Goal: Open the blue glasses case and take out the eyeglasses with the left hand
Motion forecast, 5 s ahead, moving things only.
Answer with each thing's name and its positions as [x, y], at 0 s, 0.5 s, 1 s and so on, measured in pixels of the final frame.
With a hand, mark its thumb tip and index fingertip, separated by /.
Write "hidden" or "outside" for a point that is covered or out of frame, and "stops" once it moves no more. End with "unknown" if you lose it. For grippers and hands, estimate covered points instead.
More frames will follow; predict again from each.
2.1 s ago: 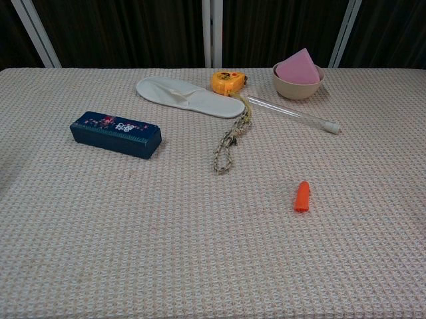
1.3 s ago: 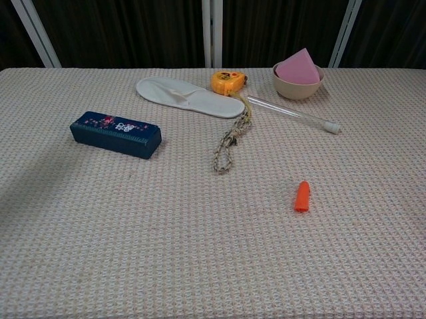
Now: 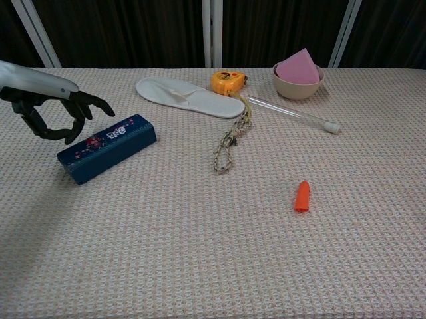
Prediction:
blue glasses case: [106, 148] [106, 148] [106, 148] [105, 148] [98, 146] [78, 150] [69, 153] stops
left robot hand: [72, 132]/[67, 143] [90, 96]/[106, 100] [141, 142]/[163, 131] [133, 150]/[151, 138] [108, 137]/[120, 129] [68, 138]/[71, 134] [53, 147]/[64, 129] [58, 152]/[75, 126] [64, 155]/[77, 132] [68, 158]/[80, 136] [72, 156]/[80, 137]

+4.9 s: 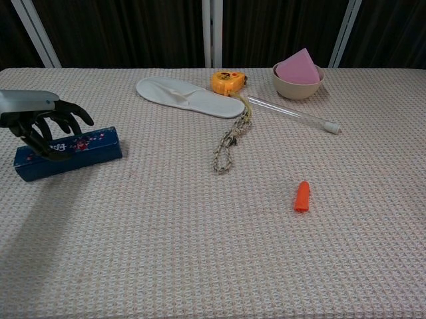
blue glasses case: [69, 154] [69, 153] [72, 150] [79, 155] [79, 156] [80, 157] [80, 157] [80, 157] [76, 153] stops
left robot hand: [72, 156]/[80, 137] [73, 153]/[80, 136] [78, 145]/[80, 133] [83, 139]/[82, 132] [83, 137]/[85, 131] [84, 146]/[84, 121] [87, 144]/[88, 99] [84, 145]/[86, 105] [73, 127]/[81, 89] [72, 99]/[79, 62] [101, 141]/[126, 112]

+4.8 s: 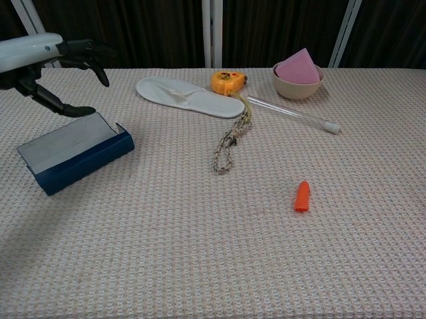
blue glasses case: [75, 153] [75, 153] [75, 153] [75, 154] [61, 154] [54, 153] [38, 166] [33, 182] [31, 197] [28, 207] [28, 209]
wire-rimmed eyeglasses: hidden hidden hidden hidden hidden hidden [61, 157] [54, 164] [44, 174] [38, 185] [37, 185]
left robot hand: [95, 110]/[108, 86] [108, 176]/[148, 143] [104, 169]/[126, 156] [103, 162]/[123, 147] [103, 147]/[114, 136] [98, 131]/[103, 121] [73, 126]/[77, 123] [51, 134]/[55, 135] [33, 145]/[34, 150] [27, 154]/[38, 145] [45, 167]/[79, 125]

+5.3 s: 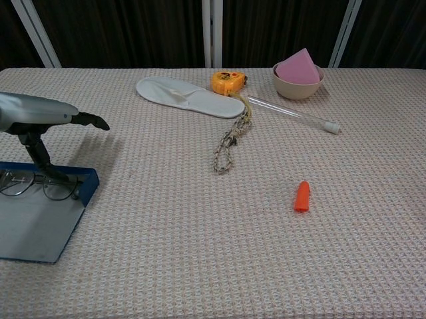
blue glasses case: [28, 209] [43, 197] [53, 187] [53, 187] [53, 187] [53, 187] [54, 184] [63, 168] [72, 156] [73, 152] [74, 151]
wire-rimmed eyeglasses: [37, 185] [46, 175] [43, 167] [43, 167] [43, 167] [43, 167] [46, 164] [56, 148] [68, 149] [70, 167] [70, 165]
left robot hand: [69, 179]/[103, 128] [79, 160]/[105, 110] [71, 149]/[90, 101] [49, 145]/[61, 129] [44, 153]/[56, 140] [43, 158]/[53, 146] [50, 154]/[53, 145] [59, 138]/[64, 129] [69, 128]/[75, 117] [73, 125]/[76, 114] [73, 128]/[82, 92]

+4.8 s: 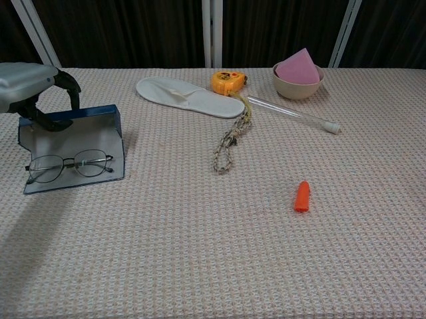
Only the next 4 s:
wire-rimmed eyeglasses: [69, 166] [70, 163] [70, 163] [70, 163] [68, 165] [65, 163] [82, 171] [97, 213] [100, 226]
left robot hand: [72, 122]/[75, 111] [73, 137]/[87, 83] [64, 157]/[79, 132] [61, 170]/[71, 149] [67, 171]/[67, 163] [73, 165]/[65, 163] [92, 173]/[82, 169] [101, 213]/[100, 195] [91, 215]/[131, 145]

